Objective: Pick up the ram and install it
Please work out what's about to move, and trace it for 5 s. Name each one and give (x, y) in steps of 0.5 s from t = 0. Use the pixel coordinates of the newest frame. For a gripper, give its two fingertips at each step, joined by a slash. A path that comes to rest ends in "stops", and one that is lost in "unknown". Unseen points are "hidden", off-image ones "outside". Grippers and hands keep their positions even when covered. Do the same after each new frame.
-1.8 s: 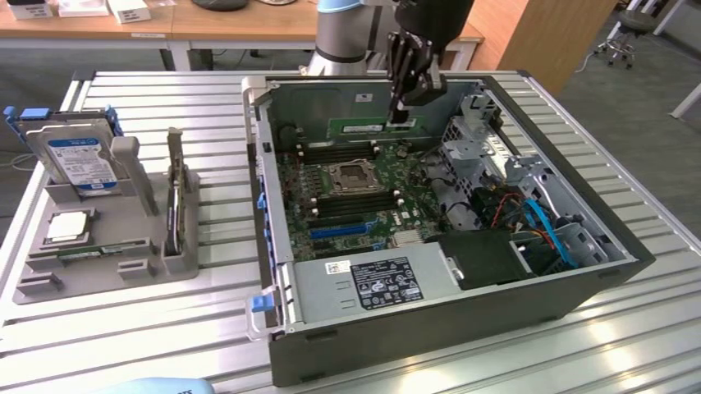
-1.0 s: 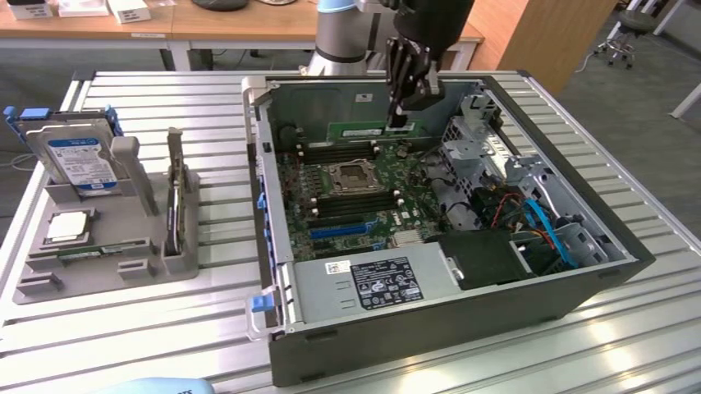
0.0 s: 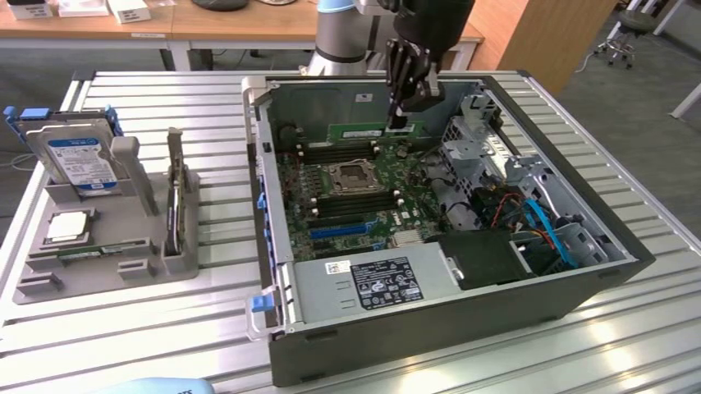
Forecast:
green RAM stick: (375, 131) (375, 131) (376, 132) (376, 132) (376, 134) (375, 136) (374, 139) (373, 143) (372, 146) (372, 149) (372, 152)
gripper: (394, 125)/(394, 126) (395, 125)/(395, 126) (395, 125)/(396, 126) (395, 125)/(396, 126) (395, 126)/(395, 127) (394, 129)/(395, 130) (393, 133)/(394, 134) (392, 136)/(393, 137) (392, 140)/(392, 140) (391, 143)/(392, 144) (390, 146)/(391, 147)

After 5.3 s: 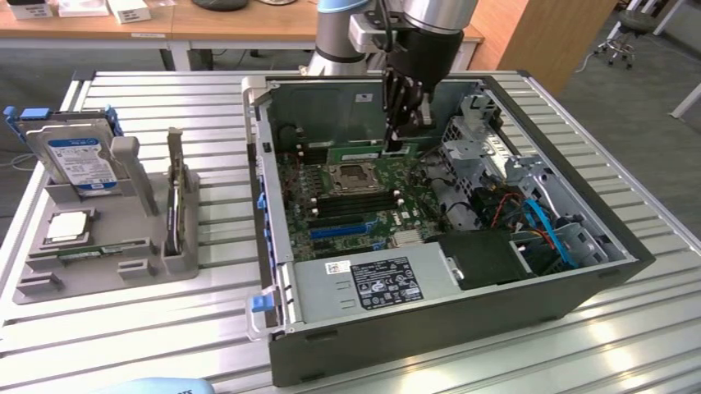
green RAM stick: (371, 154) (371, 157) (371, 159) (371, 161) (371, 163) (371, 165) (371, 167) (371, 169) stops
gripper: (390, 148)/(391, 149) (390, 150)/(390, 151) (389, 153)/(390, 153) (389, 154)/(389, 155) (389, 156)/(390, 157) (389, 158)/(390, 159) (389, 160)/(390, 161) (390, 162)/(390, 162) (390, 164)/(390, 164) stops

